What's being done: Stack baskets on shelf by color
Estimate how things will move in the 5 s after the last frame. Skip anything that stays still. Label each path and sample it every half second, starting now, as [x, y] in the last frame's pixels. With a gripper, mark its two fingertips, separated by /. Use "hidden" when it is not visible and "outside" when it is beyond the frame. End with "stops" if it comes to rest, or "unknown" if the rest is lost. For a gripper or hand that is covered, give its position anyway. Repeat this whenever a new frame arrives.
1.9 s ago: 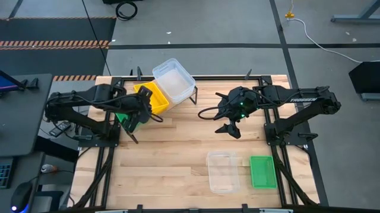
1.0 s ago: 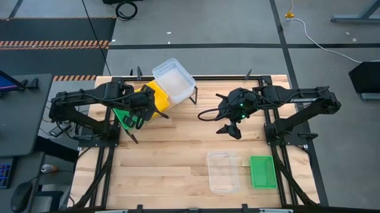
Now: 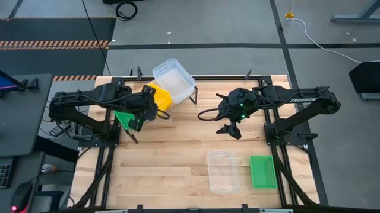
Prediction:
robot's left gripper: [155, 107]/[153, 112] [157, 98]/[160, 103] [160, 106]/[166, 112] [161, 106]/[166, 112] [153, 104]/[159, 110] [156, 107]/[163, 115] [159, 104]/[167, 111] [161, 111]/[168, 118] [160, 111]/[164, 117] [159, 111]/[161, 114] [158, 111]/[159, 112]

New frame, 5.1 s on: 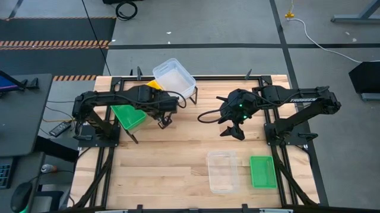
green basket: [262, 172] [262, 172] [262, 172] [262, 172] [262, 172] [262, 172] [262, 172] [262, 172] [262, 169] [259, 162] [240, 146]
robot's left gripper: [158, 111]/[158, 112] [155, 109]/[157, 112] [153, 108]/[156, 111] [165, 102]/[168, 106] [186, 116]/[187, 121] [192, 126]/[194, 131] [192, 131]/[194, 135] [190, 131]/[192, 134] [189, 133]/[191, 136] [188, 133]/[191, 138] [188, 129]/[190, 133]
robot's right gripper: [220, 136]/[218, 124] [220, 136]/[218, 124] [222, 136]/[222, 125] [241, 149]/[242, 139] [253, 172]/[256, 160] [271, 200]/[270, 185] [270, 200]/[269, 187] [264, 194]/[263, 183] [259, 190]/[259, 180] [258, 179]/[258, 178] [243, 164]/[243, 164]

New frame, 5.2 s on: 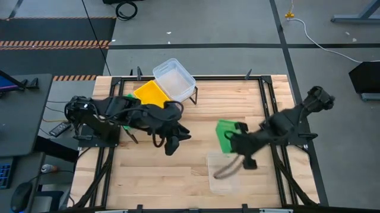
green basket: [229, 137] [206, 138] [198, 144] [193, 144] [186, 139] [171, 129] [155, 117] [141, 114] [128, 110] [125, 110] [122, 109]
robot's left gripper: [189, 132]/[191, 137] [184, 130]/[184, 135] [184, 136]/[180, 147] [187, 144]/[183, 153] [181, 146]/[181, 146] [164, 138]/[163, 138] [148, 128]/[148, 128] [134, 120]/[134, 120] [120, 122]/[120, 123] [112, 120]/[112, 120] [113, 120]/[113, 120]
robot's right gripper: [232, 153]/[232, 153] [212, 153]/[212, 153] [211, 159]/[210, 159] [206, 158]/[205, 157] [205, 156]/[201, 149] [215, 160]/[210, 146] [227, 157]/[224, 145] [233, 168]/[231, 155] [239, 175]/[238, 163] [238, 175]/[238, 162] [235, 176]/[237, 165]

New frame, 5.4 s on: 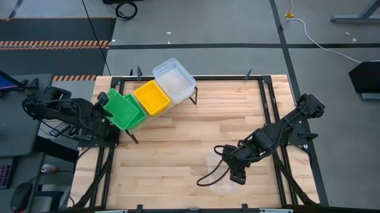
green basket: [120, 109] [124, 111] [128, 111] [128, 111] [129, 111] [130, 111] [129, 111] [128, 111] [127, 111] [130, 113] [131, 113]
robot's left gripper: [113, 116]/[113, 116] [117, 118]/[116, 119] [116, 114]/[114, 116] [124, 118]/[122, 122] [135, 122]/[134, 126] [135, 127]/[139, 133] [137, 122]/[142, 131] [139, 120]/[145, 129] [138, 120]/[143, 128] [139, 124]/[141, 127] [139, 124]/[142, 128]
robot's right gripper: [233, 176]/[236, 164] [232, 177]/[235, 165] [233, 178]/[236, 166] [232, 177]/[235, 166] [234, 180]/[236, 168] [237, 179]/[237, 166] [242, 180]/[241, 167] [245, 182]/[244, 169] [246, 182]/[244, 168] [246, 182]/[244, 168] [241, 179]/[241, 166]

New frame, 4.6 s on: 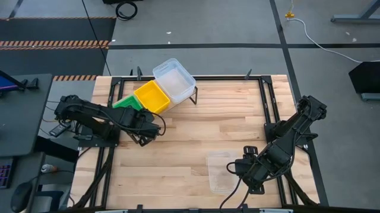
robot's left gripper: [139, 125]/[140, 126] [140, 123]/[144, 128] [141, 121]/[145, 127] [142, 118]/[145, 122] [142, 122]/[145, 126] [154, 115]/[157, 119] [177, 124]/[179, 129] [205, 173]/[205, 178] [219, 189]/[218, 195] [217, 192]/[216, 198] [217, 188]/[215, 199]
robot's right gripper: [246, 181]/[244, 168] [241, 180]/[240, 167] [242, 190]/[242, 177] [248, 196]/[247, 183] [246, 195]/[245, 181] [236, 197]/[236, 185] [235, 194]/[233, 183] [245, 201]/[244, 190] [259, 192]/[258, 182] [264, 184]/[264, 175] [264, 184]/[265, 174]

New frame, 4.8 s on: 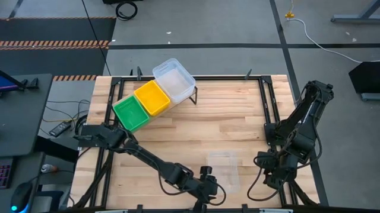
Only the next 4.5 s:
clear plastic basket: [223, 172] [223, 172] [212, 146] [201, 120] [186, 90] [170, 54] [166, 60] [169, 67] [171, 73] [173, 81]
robot's left gripper: [217, 188]/[216, 198] [217, 190]/[216, 199] [214, 180]/[214, 180] [203, 147]/[203, 147] [195, 119]/[195, 119] [183, 87]/[183, 87] [171, 87]/[171, 87] [173, 93]/[173, 93] [174, 94]/[174, 95] [176, 92]/[176, 95]
robot's right gripper: [264, 184]/[265, 175] [265, 182]/[266, 173] [265, 182]/[266, 173] [262, 179]/[263, 170] [250, 166]/[253, 157] [244, 157]/[248, 149] stops

